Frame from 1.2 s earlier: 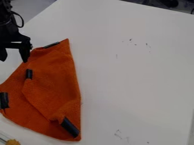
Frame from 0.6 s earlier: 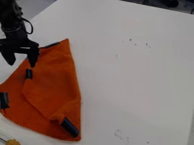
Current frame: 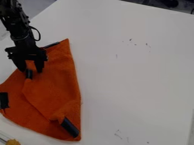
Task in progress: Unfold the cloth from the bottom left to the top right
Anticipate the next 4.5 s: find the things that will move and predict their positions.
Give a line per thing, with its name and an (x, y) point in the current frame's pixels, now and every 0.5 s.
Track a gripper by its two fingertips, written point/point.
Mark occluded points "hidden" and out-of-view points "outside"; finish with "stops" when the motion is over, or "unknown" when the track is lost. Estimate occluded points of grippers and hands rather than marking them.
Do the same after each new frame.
orange cloth: (46, 94) (46, 94) (47, 92) (47, 90) (49, 88) (53, 86) (56, 86) (57, 85) (60, 86) (63, 87)
black robot gripper: (23, 72)/(40, 73) (32, 74)/(35, 74) (53, 64)/(56, 64) (75, 55)/(78, 55) (92, 55)/(95, 54) (105, 57)/(108, 57) (112, 59)/(117, 59) (113, 59)/(126, 61) (121, 56)/(139, 62) (129, 54)/(149, 61)

